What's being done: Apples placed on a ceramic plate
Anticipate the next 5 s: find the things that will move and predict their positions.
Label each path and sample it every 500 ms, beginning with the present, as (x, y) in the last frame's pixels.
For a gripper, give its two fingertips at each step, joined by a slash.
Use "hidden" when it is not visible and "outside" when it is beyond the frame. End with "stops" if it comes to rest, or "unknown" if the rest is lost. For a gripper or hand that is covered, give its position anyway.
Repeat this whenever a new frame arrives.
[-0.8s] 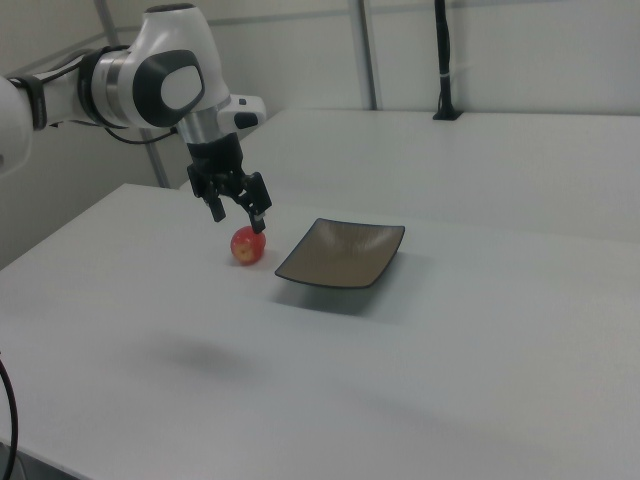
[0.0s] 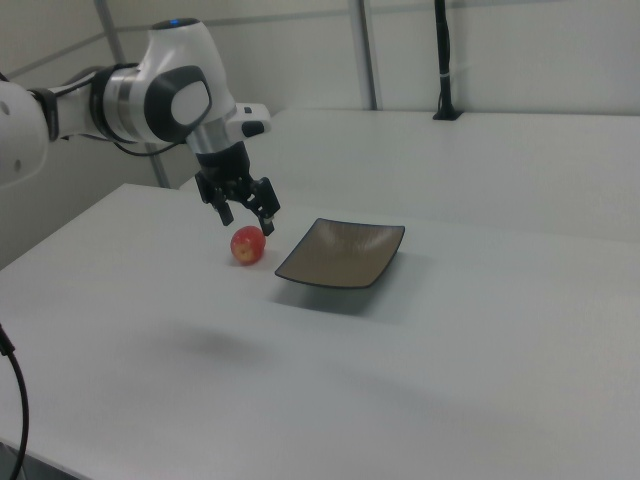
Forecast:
red apple: (248, 245) (248, 245) (248, 245) (248, 245) (248, 245) (249, 244) (281, 234) (316, 222) (335, 227) (345, 241) (354, 253)
gripper: (268, 233)/(231, 224) (274, 223)/(239, 214) (263, 217)/(228, 210) (257, 222)/(222, 220) (266, 232)/(232, 233) (261, 236)/(237, 238) (265, 218)/(241, 220) (320, 206)/(297, 207) (352, 225)/(323, 226) (357, 214)/(323, 216) (328, 231)/(292, 225)

